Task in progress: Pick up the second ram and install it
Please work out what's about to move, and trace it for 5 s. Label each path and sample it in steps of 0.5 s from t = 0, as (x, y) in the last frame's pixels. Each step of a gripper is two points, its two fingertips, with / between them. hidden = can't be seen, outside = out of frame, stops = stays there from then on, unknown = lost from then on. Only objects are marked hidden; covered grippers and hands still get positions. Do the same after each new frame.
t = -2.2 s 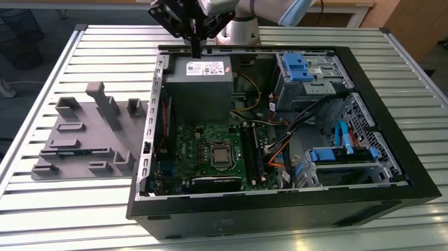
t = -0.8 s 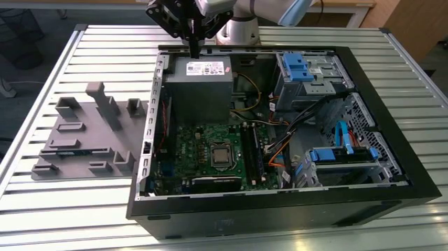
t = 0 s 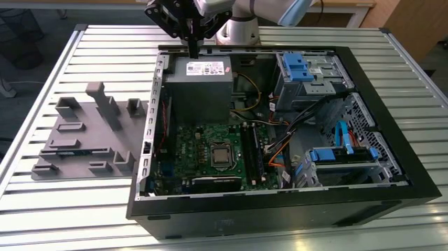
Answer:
gripper: (194, 57)/(193, 57) (193, 57)/(193, 57) (193, 57)/(192, 57) (192, 57)/(192, 57) (191, 57)/(191, 57) (191, 57)/(191, 57) (189, 57)/(189, 57) (186, 57)/(186, 57) stops

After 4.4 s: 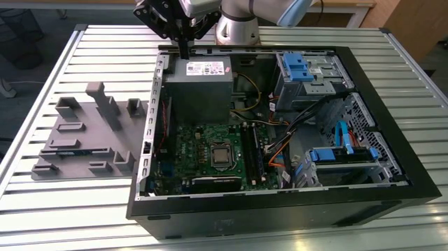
gripper: (185, 57)/(185, 57) (183, 58)/(183, 58) (183, 58)/(182, 58) (182, 58)/(182, 58) (181, 58)/(181, 58) (181, 58)/(181, 58) (176, 58)/(175, 58) (172, 58)/(172, 58) (170, 59)/(170, 58) (169, 59)/(168, 59) (165, 59)/(165, 59)

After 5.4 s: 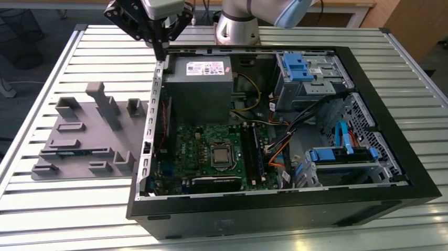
gripper: (162, 59)/(161, 59) (158, 59)/(158, 59) (154, 59)/(154, 59) (152, 59)/(151, 59) (149, 59)/(149, 59) (147, 60)/(147, 59) stops

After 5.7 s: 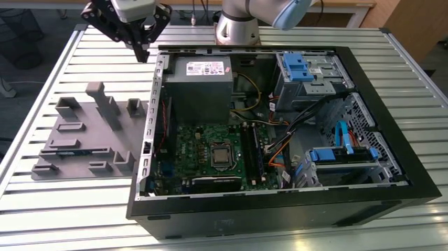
gripper: (143, 60)/(143, 60) (143, 61)/(142, 61) (142, 61)/(142, 61) (140, 61)/(140, 61) (138, 61)/(138, 61) (136, 62)/(136, 62) (135, 62)/(134, 62) (133, 62)/(133, 62) (131, 62)/(131, 62) (130, 62)/(129, 62) (128, 62)/(127, 62)

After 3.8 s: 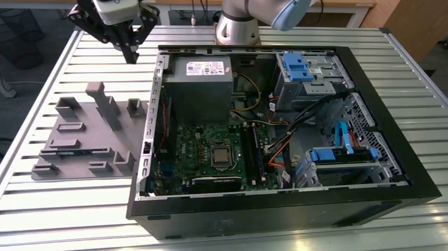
gripper: (132, 62)/(132, 62) (130, 62)/(130, 62) (128, 62)/(128, 62) (126, 62)/(126, 62) (124, 62)/(123, 62) (121, 62)/(121, 62) (118, 63)/(118, 63) (116, 63)/(115, 63) (114, 63)/(113, 63) stops

